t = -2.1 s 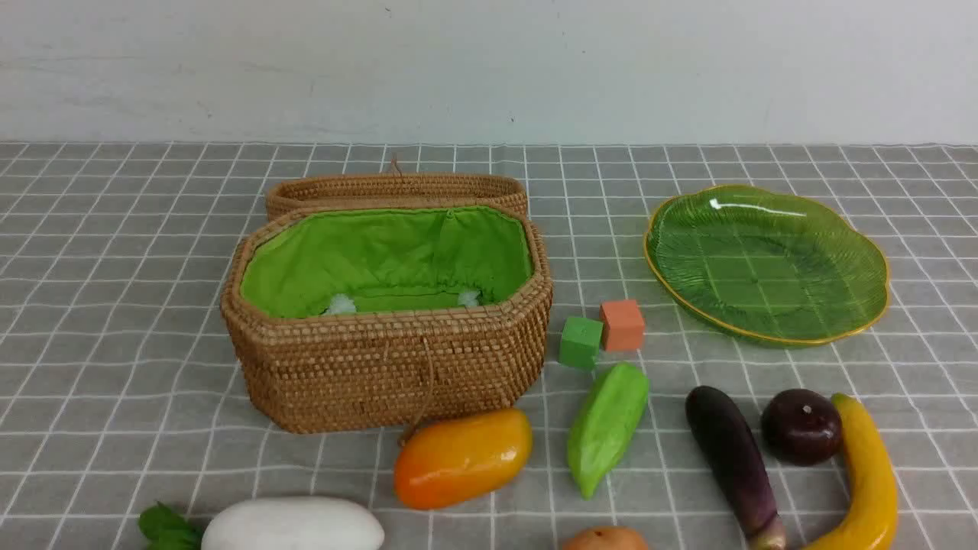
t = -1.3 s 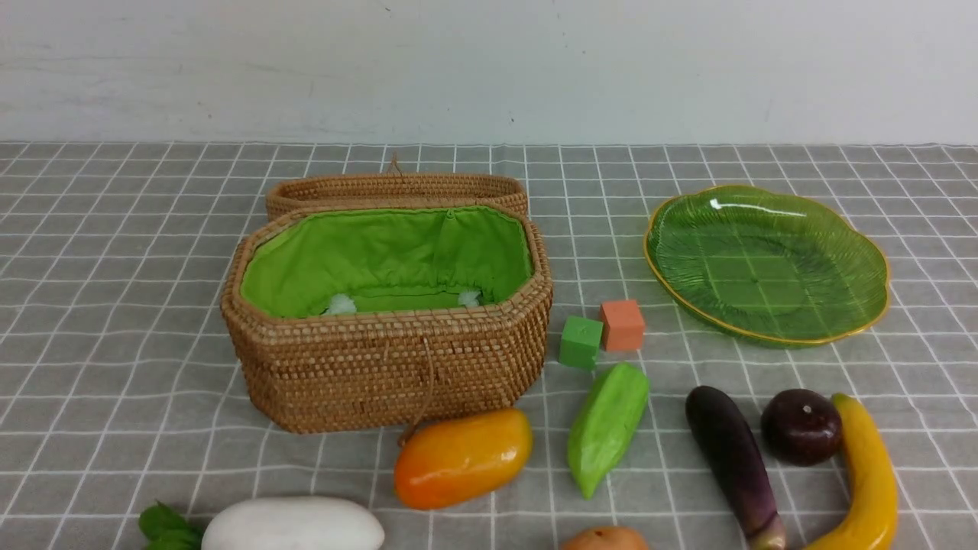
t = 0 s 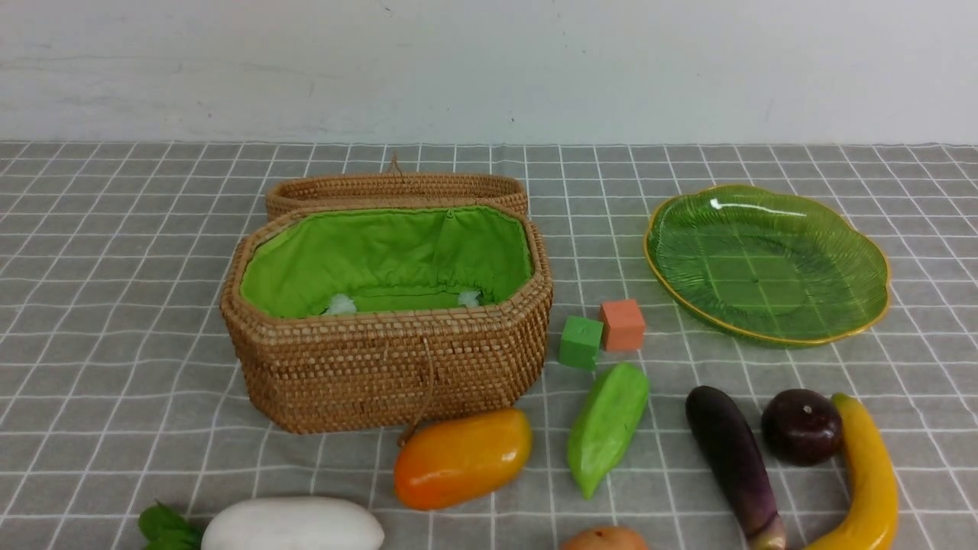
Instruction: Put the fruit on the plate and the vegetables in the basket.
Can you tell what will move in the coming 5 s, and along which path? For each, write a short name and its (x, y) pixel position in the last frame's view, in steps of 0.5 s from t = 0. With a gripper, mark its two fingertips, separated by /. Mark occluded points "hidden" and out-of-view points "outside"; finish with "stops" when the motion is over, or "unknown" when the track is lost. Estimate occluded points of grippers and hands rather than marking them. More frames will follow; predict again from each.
yellow banana: (865, 483) (865, 483) (924, 481) (923, 370) (856, 186) (825, 226) (801, 258) stops
dark purple round fruit: (801, 426) (801, 426) (795, 427) (792, 428) (792, 428) (792, 428) (790, 425) (792, 417) (801, 413) (798, 389) (776, 333)
purple eggplant: (735, 466) (735, 466) (714, 470) (702, 472) stops
robot's right gripper: outside (862, 459)/(945, 484) (859, 515)/(904, 527) outside (838, 198)/(874, 203) (808, 233)/(880, 242) (790, 401)/(867, 419) (766, 419)/(835, 438) (770, 415)/(831, 428) (777, 333)/(839, 346) (735, 238)/(790, 248)

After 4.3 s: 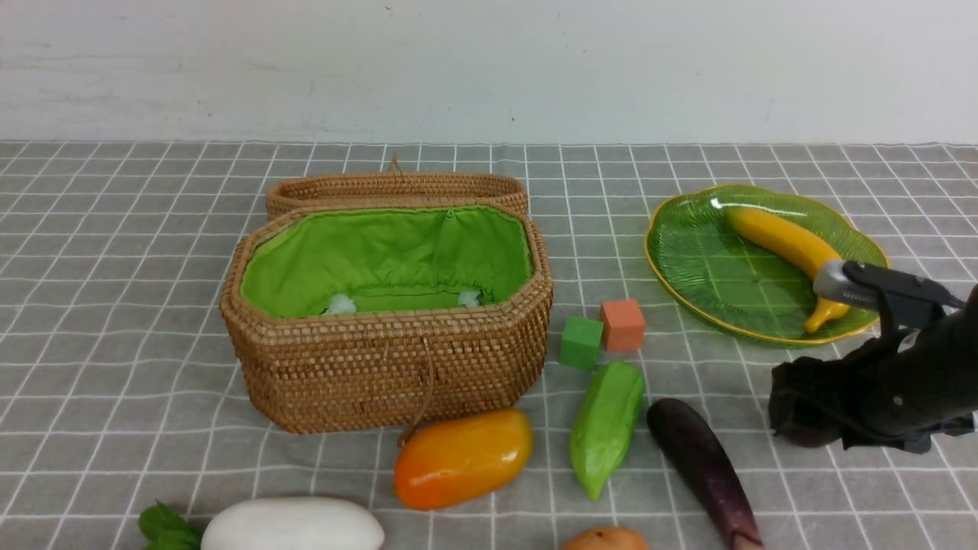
dark purple round fruit: (807, 411) (785, 355) (763, 300) (741, 244) (706, 222) (729, 231) (729, 231) (729, 231) hidden hidden hidden
purple eggplant: (704, 472) (704, 472) (704, 472) (704, 472) (707, 475) (692, 104) (368, 134) hidden hidden hidden hidden
green gourd: (607, 426) (607, 426) (607, 426) (607, 426) (607, 426) (607, 426) (607, 426) (607, 426) (607, 426) (630, 415) (601, 373)
robot's right gripper: (773, 417)/(834, 430) (764, 201)/(824, 210) (719, 266)/(789, 281) (693, 334)/(765, 331) (705, 524)/(750, 501) (673, 142)/(710, 125) (379, 179)/(407, 159) (391, 171)/(454, 124) (609, 286)/(689, 295) (576, 414)/(636, 421) (644, 245)/(700, 255)

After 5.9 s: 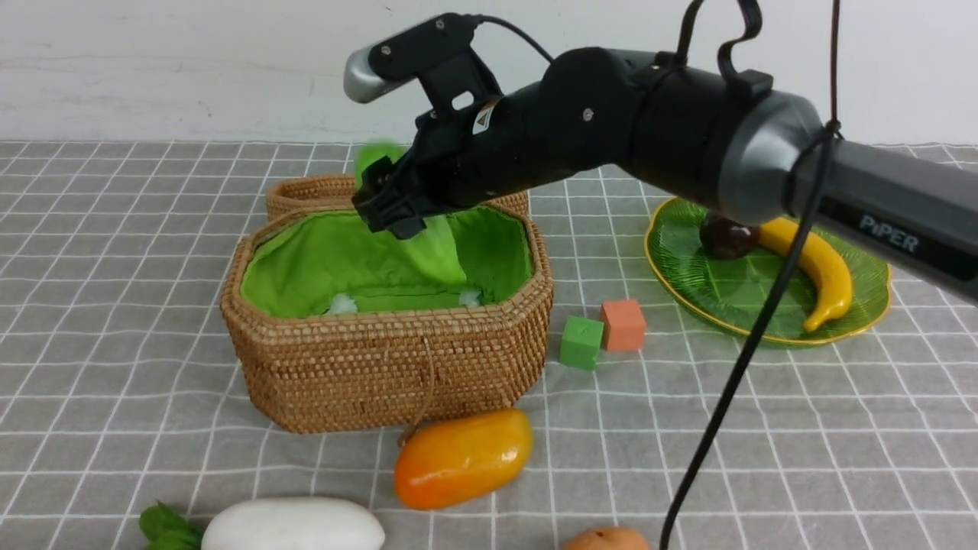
green gourd: (413, 215) (417, 301) stops
brown potato: (604, 548) (604, 548) (604, 548) (604, 548) (590, 414) (485, 291) (424, 237) (440, 291) (449, 302) stops
robot's right gripper: (362, 207)/(417, 172) (508, 236)/(544, 163) outside/(628, 492) outside/(573, 535) (598, 438)/(592, 365) (500, 189)/(529, 147) (415, 241)/(452, 204) (411, 228)/(453, 187) (572, 173)/(586, 159) (917, 82)/(917, 82) outside

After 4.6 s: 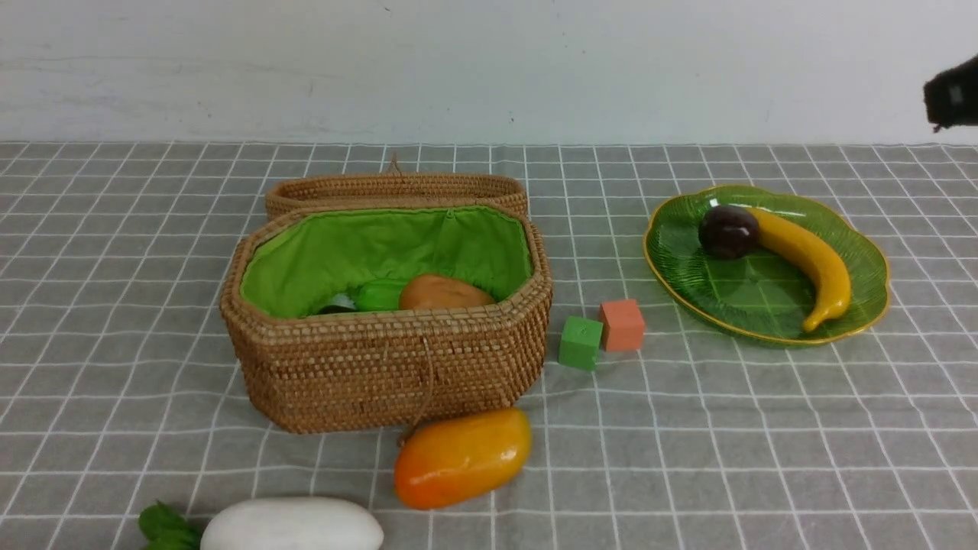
robot's left gripper: outside outside outside outside outside outside outside outside outside (151, 457)/(190, 473) (238, 462)/(288, 530)
robot's right gripper: (934, 102)/(934, 102) outside (975, 494)/(976, 494) outside outside outside outside outside stops

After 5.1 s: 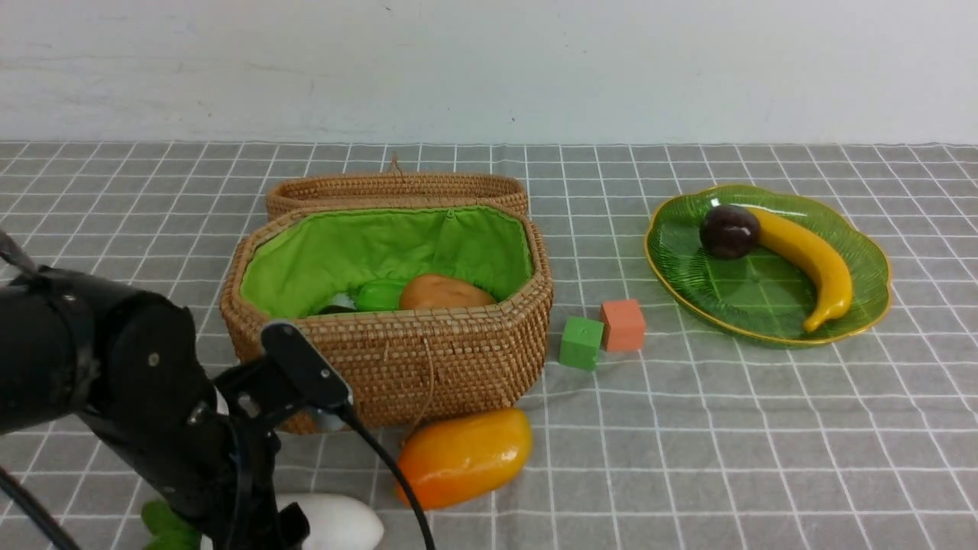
white radish with leaves: (272, 529) (285, 475) (287, 205) (367, 232) (371, 286) stops
orange mango: (463, 458) (463, 458) (463, 458) (463, 458) (463, 458) (463, 458) (484, 422) (536, 332) (612, 245) (750, 193) (749, 228)
robot's left gripper: (245, 496)/outside (239, 531)/outside (263, 180)/(309, 239) (349, 209)/(385, 258) (304, 231)/(358, 295) (448, 395)/(496, 470) (458, 413)/(492, 480) (431, 413)/(468, 475) (609, 186)/(676, 233) (764, 183)/(831, 202) (728, 218)/(792, 230)

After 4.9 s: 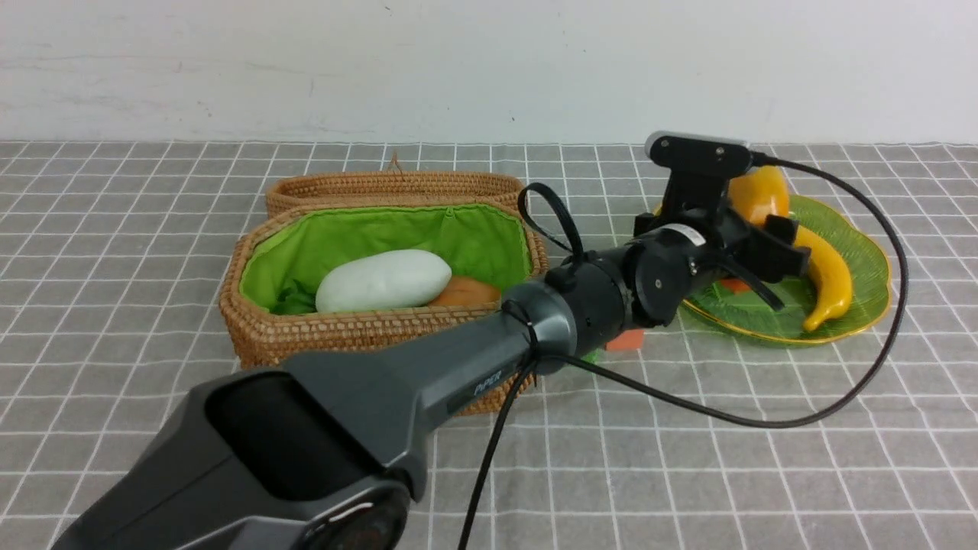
orange mango: (749, 228) (749, 229) (751, 240) (755, 247) (757, 245) (773, 269) (780, 287) (753, 277) (767, 281) stops
robot's left gripper: (732, 216)/(795, 228) (727, 216)/(793, 229) (730, 221)/(794, 241) (733, 231)/(796, 252) (732, 230)/(798, 241) (723, 224)/(798, 233) (738, 223)/(798, 230) (716, 212)/(716, 212) (284, 28)/(284, 28) (6, 331)/(6, 331) outside

